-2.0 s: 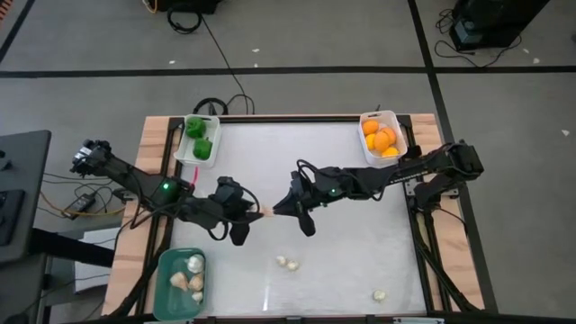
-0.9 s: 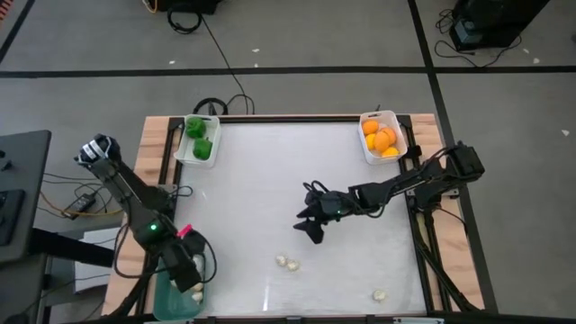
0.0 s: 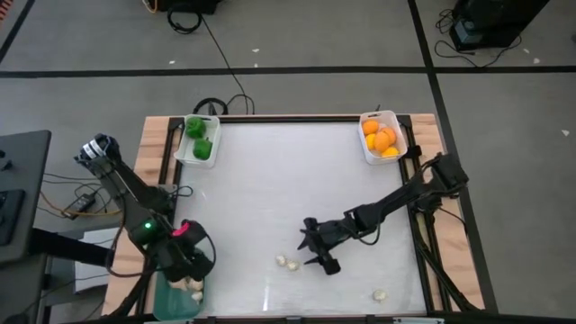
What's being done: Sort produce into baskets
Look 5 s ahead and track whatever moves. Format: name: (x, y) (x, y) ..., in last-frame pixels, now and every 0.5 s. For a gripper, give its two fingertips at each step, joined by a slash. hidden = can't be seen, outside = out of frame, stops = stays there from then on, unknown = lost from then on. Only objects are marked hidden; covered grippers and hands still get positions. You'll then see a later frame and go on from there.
small white garlic bulb: (282, 260) (282, 260) (279, 259) (270, 256) (271, 256) (271, 255) (270, 251) (266, 235) (264, 227) hidden hidden
small white garlic bulb: (292, 265) (292, 265) (288, 263) (280, 263) (282, 266) (284, 269) stops
robot's left gripper: (193, 257)/(205, 267) (231, 238)/(238, 250) (239, 234)/(247, 247) (242, 233)/(250, 245) (246, 245)/(251, 261) (246, 252)/(252, 268) (247, 249)/(256, 262) (255, 230)/(265, 239) (256, 225)/(265, 231) (250, 218)/(258, 224) (257, 215)/(264, 224)
robot's right gripper: (304, 264)/(299, 250) (298, 274)/(291, 260) (293, 268)/(289, 260) (284, 253)/(284, 252) (285, 258)/(281, 247) (272, 266)/(267, 251) (267, 254)/(265, 248) (260, 236)/(258, 229) (257, 231)/(256, 222) (255, 227)/(254, 218) (253, 224)/(253, 215)

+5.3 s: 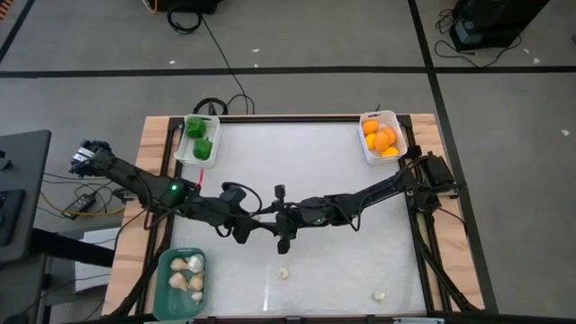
small white garlic bulb: (284, 273) (284, 273) (284, 273) (284, 273) (284, 273) (284, 273) (284, 273) (283, 271) (283, 268) (272, 254) hidden
robot's left gripper: (257, 217)/(263, 224) (256, 212)/(260, 216) (221, 230)/(225, 235) (190, 266)/(193, 272) (183, 265)/(189, 279) (195, 262)/(202, 277) (237, 264)/(239, 281) (255, 267)/(256, 284) (256, 260)/(260, 275) (259, 258)/(263, 269) (253, 243)/(258, 254)
robot's right gripper: (252, 221)/(252, 212) (253, 222)/(253, 209) (266, 227)/(268, 212) (270, 232)/(272, 219) (274, 229)/(276, 215) (288, 253)/(283, 238) (290, 275)/(281, 260) (285, 278)/(278, 265) (283, 277)/(279, 268) (269, 257)/(267, 252) (267, 249)/(267, 246)

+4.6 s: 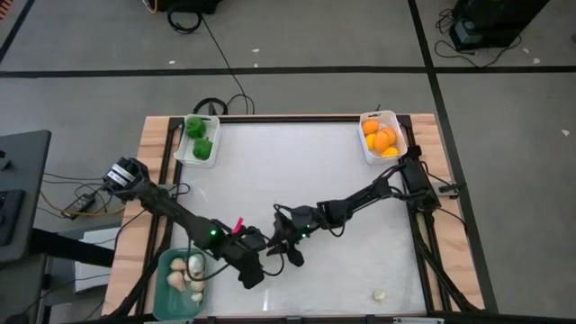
small white garlic bulb: (269, 251) hidden hidden hidden hidden hidden hidden hidden hidden (185, 300) (185, 300)
robot's left gripper: (259, 256)/(263, 267) (258, 242)/(261, 253) (264, 236)/(266, 248) (268, 233)/(270, 245) (258, 233)/(260, 243) (198, 251)/(199, 261) (187, 283)/(190, 292) (182, 276)/(188, 288) (183, 276)/(190, 288) (240, 243)/(245, 255) (264, 220)/(269, 233)
robot's right gripper: (267, 255)/(265, 250) (266, 246)/(266, 244) (266, 246)/(266, 244) (265, 244)/(265, 243) (264, 241)/(264, 239) (270, 241)/(270, 240) (277, 252)/(277, 250) (296, 255)/(295, 249) (345, 262)/(345, 251) (380, 299)/(372, 285) (384, 304)/(376, 290)

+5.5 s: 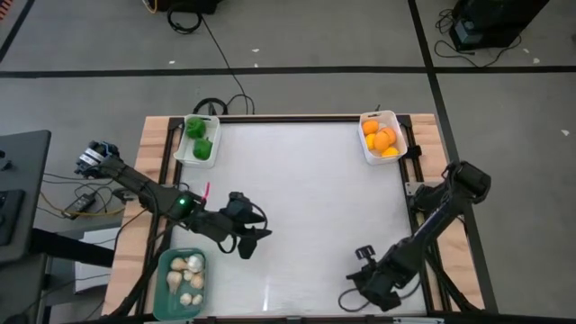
small white garlic bulb: hidden hidden hidden (297, 225) (294, 214) (293, 212) hidden hidden hidden hidden hidden
robot's left gripper: (267, 220)/(271, 232) (270, 220)/(275, 233) (281, 218)/(287, 232) (285, 209)/(294, 226) (285, 200)/(295, 216) (286, 203)/(293, 215) (288, 204)/(291, 211) (232, 224)/(236, 229) (191, 268)/(194, 274) (182, 276)/(185, 283) (182, 275)/(187, 286)
robot's right gripper: (370, 286)/(368, 283) (339, 252)/(338, 248) (305, 240)/(304, 236) (294, 227)/(294, 223) (287, 216)/(287, 211) (286, 214)/(286, 210) (286, 218)/(287, 205) (301, 216)/(306, 204) stops

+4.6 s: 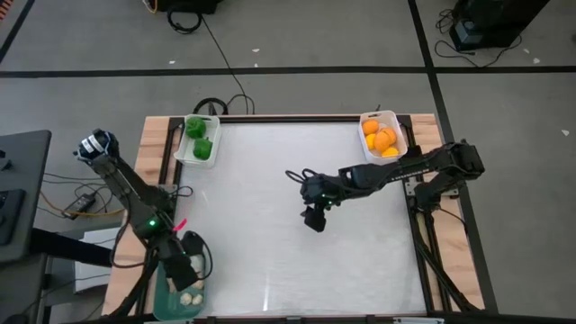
robot's left gripper: (181, 275)/(185, 282) (184, 278)/(189, 289) (225, 254)/(226, 261) (267, 171)/(269, 179) (252, 149)/(252, 150) (249, 155)/(249, 155) (231, 164)/(231, 164) (227, 166)/(227, 166) (212, 167)/(212, 167) (221, 170)/(221, 170) (225, 176)/(225, 176)
robot's right gripper: (302, 215)/(305, 204) (300, 209)/(303, 198) (305, 180)/(307, 175) (321, 160)/(321, 159) (371, 154)/(371, 153) (367, 163)/(367, 163) (372, 173)/(372, 173) (363, 180)/(363, 180) (366, 176)/(366, 175) (366, 174)/(366, 173) (363, 178)/(363, 177)

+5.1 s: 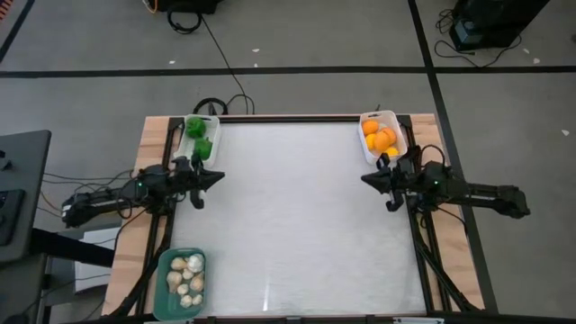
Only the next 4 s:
robot's right gripper: (361, 178)/(361, 177) (359, 187)/(358, 187) stops

